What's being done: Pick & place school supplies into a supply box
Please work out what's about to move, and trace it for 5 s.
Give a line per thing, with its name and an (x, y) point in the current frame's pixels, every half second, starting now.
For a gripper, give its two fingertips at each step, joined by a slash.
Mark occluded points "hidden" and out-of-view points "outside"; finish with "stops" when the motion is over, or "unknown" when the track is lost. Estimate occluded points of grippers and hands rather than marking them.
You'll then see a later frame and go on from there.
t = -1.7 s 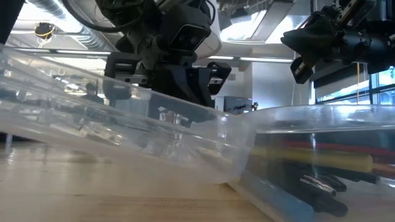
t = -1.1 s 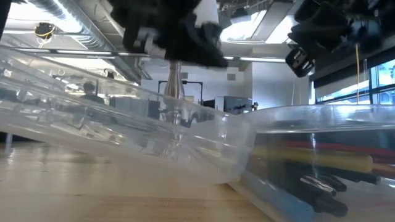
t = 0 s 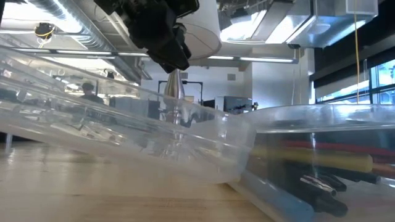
orange pencil: (327, 157) (327, 157) (327, 157) (330, 165) (321, 169) stops
clear plastic supply box with hinged lid: (222, 137) (222, 137) (222, 137) (217, 141) (213, 143) stops
robot's left gripper: (186, 67)/(185, 65) (185, 66)/(184, 64) (185, 66)/(184, 64) (180, 68)/(179, 67) (170, 76)/(169, 75) (170, 76)/(169, 75) (171, 77)/(170, 76) (165, 45)/(164, 43) (155, 41)/(153, 39) (158, 10)/(156, 8) outside
robot's right gripper: outside outside outside outside outside outside outside outside outside outside (390, 142)/outside

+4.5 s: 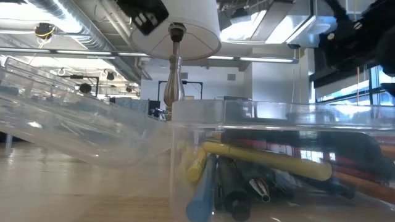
robot's left gripper: (158, 10)/(156, 8) outside outside outside outside outside outside outside stops
robot's right gripper: outside (390, 142)/outside outside outside outside outside outside outside outside outside outside

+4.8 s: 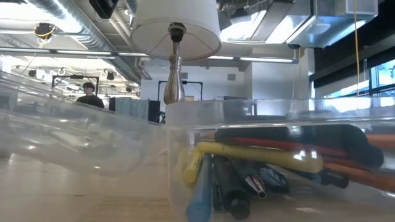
orange pencil: (318, 163) (318, 167) (321, 171) (321, 171) (321, 171) (321, 171) (321, 171) (321, 171) (321, 171) (321, 171) (319, 165)

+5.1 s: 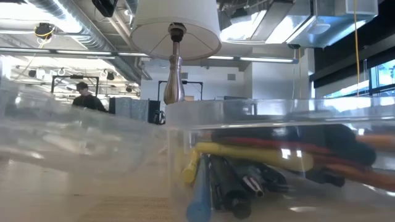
orange pencil: (318, 163) (318, 163) (319, 166) (320, 171) stops
robot's right gripper: outside outside outside (375, 174)/(376, 174) (348, 169)/(351, 168) (348, 171)/(350, 170) (354, 158)/(355, 157) (361, 150)/(363, 149) (358, 143)/(361, 142) (346, 88)/(348, 88) (328, 10)/(331, 16)

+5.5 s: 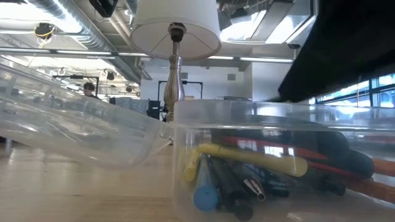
clear plastic supply box with hinged lid: (214, 144) (214, 144) (214, 144) (214, 144) (220, 141) (236, 134) (253, 127) (268, 124) (283, 126) (293, 126) (289, 121)
black pen: (284, 107) (288, 120) (290, 125) (290, 125) (295, 126) (309, 129) (322, 132) (332, 133) (338, 133) (346, 134) (317, 155)
robot's left gripper: outside outside outside outside outside (53, 143)/(52, 143) (101, 67)/(101, 67) (165, 55)/(165, 55) (195, 33)/(195, 32) (232, 54)/(233, 54) (266, 87)/(266, 87)
robot's right gripper: (283, 81)/(287, 83) (282, 103)/(289, 106) (297, 66)/(303, 70) outside outside outside outside outside outside outside outside

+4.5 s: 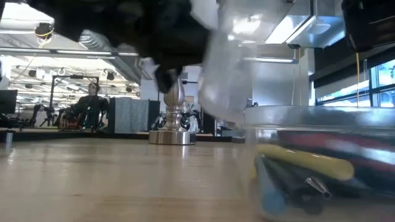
orange pencil: hidden hidden (325, 173) (312, 173) (296, 175) (284, 174) (273, 172) (262, 170) (284, 173) (324, 177) (327, 179)
clear plastic supply box with hinged lid: (293, 126) (289, 121) (285, 129) (275, 141) (261, 143) (250, 143) (241, 142) (231, 142) (256, 144) (281, 143) (282, 142)
black pen: (346, 134) (317, 155) (299, 159) (281, 158) (254, 158) (241, 157) (231, 155) (222, 154) (242, 155) (293, 162) (296, 163)
robot's left gripper: (232, 54)/(233, 54) (266, 87)/(266, 87) (258, 99)/(258, 99) (243, 113)/(243, 113) (216, 117)/(216, 117) (204, 107)/(204, 107) (217, 85)/(218, 85) (220, 72)/(220, 72) (202, 43)/(202, 43) (166, 74)/(166, 74) (161, 76)/(161, 76)
robot's right gripper: outside outside outside (384, 32)/(379, 39) (301, 25)/(299, 32) (254, 2)/(250, 18) (234, 48)/(231, 57) (222, 93)/(221, 97) (252, 120)/(241, 119) (289, 125)/(264, 123) (287, 128)/(268, 127)

